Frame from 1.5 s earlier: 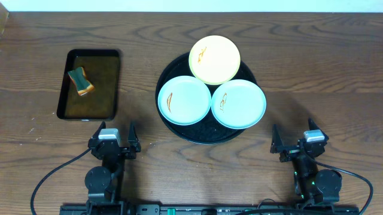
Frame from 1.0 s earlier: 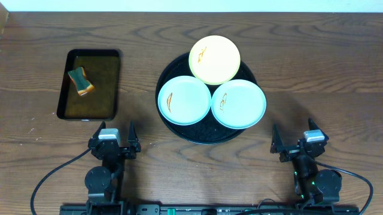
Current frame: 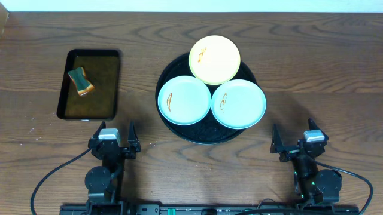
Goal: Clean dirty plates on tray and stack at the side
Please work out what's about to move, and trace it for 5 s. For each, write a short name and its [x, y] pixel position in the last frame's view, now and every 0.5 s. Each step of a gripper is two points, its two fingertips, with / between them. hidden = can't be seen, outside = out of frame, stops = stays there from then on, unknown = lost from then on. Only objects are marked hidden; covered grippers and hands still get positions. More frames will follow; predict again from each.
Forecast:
green and orange sponge: [81, 81] hidden hidden hidden hidden hidden [81, 81] [81, 81] [81, 81] [81, 64] [83, 53]
robot's left gripper: [107, 123]/[132, 122] [140, 123]/[156, 127] [116, 113]/[137, 111] [110, 89]/[135, 82] [67, 75]/[89, 62] [70, 79]/[88, 66] [70, 78]/[90, 65] [74, 88]/[90, 79] [81, 83]/[82, 83] [72, 58]/[73, 57] [81, 56]/[82, 55]

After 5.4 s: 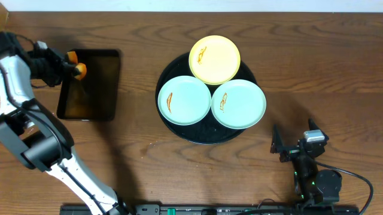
green and orange sponge: [76, 65] [83, 56] [81, 62] [85, 60] [85, 73] [86, 67] [90, 52] [86, 48] [80, 47] [75, 49] [71, 54]
robot's left gripper: [77, 65]/[78, 64] [85, 56]/[85, 55] [82, 65]/[82, 64] [89, 64]/[89, 63] [83, 76]/[83, 75] [90, 57]/[90, 56] [92, 55]/[92, 54] [87, 68]/[87, 67] [84, 34]/[84, 33] [87, 78]/[88, 77] [47, 36]/[48, 35]

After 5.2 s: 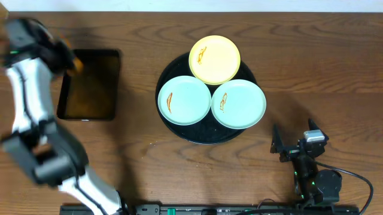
green and orange sponge: [70, 57] [50, 36] [56, 40] [54, 38] [67, 56] [77, 51] [145, 69] [154, 76] [164, 83] [173, 90] [173, 90]
robot's left gripper: [72, 65]/[73, 64] [46, 39]/[47, 39] [77, 74]/[78, 73] [69, 62]/[70, 61] [53, 49]/[54, 48] [78, 47]/[79, 47] [145, 70]/[146, 70] [171, 83]/[172, 82] [174, 90]/[175, 90] stops
robot's right gripper: [275, 124]/[307, 119] [275, 124]/[307, 119] [275, 124]/[307, 119] [275, 124]/[307, 119] [275, 124]/[307, 119] [275, 124]/[308, 119] [269, 125]/[303, 109] [235, 72]/[247, 59] [211, 79]/[234, 82] [211, 69]/[220, 69] [206, 85]/[213, 85]

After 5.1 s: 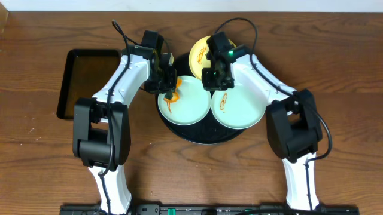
green and orange sponge: [173, 90] [173, 90] [173, 90] [175, 91] [179, 94] [180, 97] [180, 96] [181, 97] [181, 98] stops
robot's left gripper: [172, 90]/[173, 90] [172, 90]/[173, 90] [172, 90]/[173, 90] [179, 90]/[180, 90] [177, 95]/[179, 95] [176, 98]/[187, 97] [172, 95]/[184, 94] [175, 98]/[187, 97] [176, 99]/[188, 98] [182, 100]/[183, 100] [187, 99]/[188, 99]

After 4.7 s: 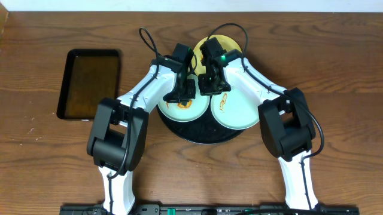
green and orange sponge: [184, 98] [184, 99] [169, 94] hidden hidden hidden [178, 100] [171, 104] hidden [165, 91] [164, 92]
robot's left gripper: [185, 99]/[186, 99] [184, 100]/[185, 99] [161, 94]/[162, 94] [184, 90]/[185, 90] [164, 93]/[165, 93] [160, 92]/[161, 92] [182, 104]/[183, 104] [158, 103]/[159, 103] [177, 86]/[178, 86] [176, 90]/[177, 90] [153, 96]/[154, 96]

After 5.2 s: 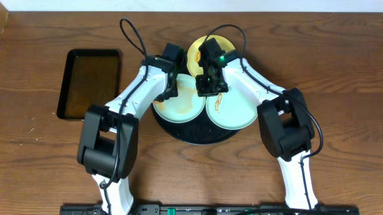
green and orange sponge: [163, 93] [183, 104] [167, 93] [156, 71] hidden [114, 77] stops
light blue plate: [179, 99] [180, 99] [180, 99] [180, 97] [184, 92] [194, 82] [190, 70] [189, 80] [194, 88] [230, 69] [281, 64]
robot's left gripper: [157, 94]/[158, 94] [184, 107]/[185, 107] [159, 108]/[160, 108] [150, 82]/[151, 81] [120, 78]/[121, 77] [112, 78]/[113, 77] stops
robot's right gripper: [204, 94]/[204, 94] [204, 94]/[204, 94] [204, 94]/[204, 94] [205, 94]/[205, 94] [208, 80]/[208, 80] [216, 65]/[216, 65] [198, 55]/[198, 55] [200, 52]/[200, 52] [203, 74]/[203, 74] [261, 61]/[261, 61] [310, 69]/[311, 69]

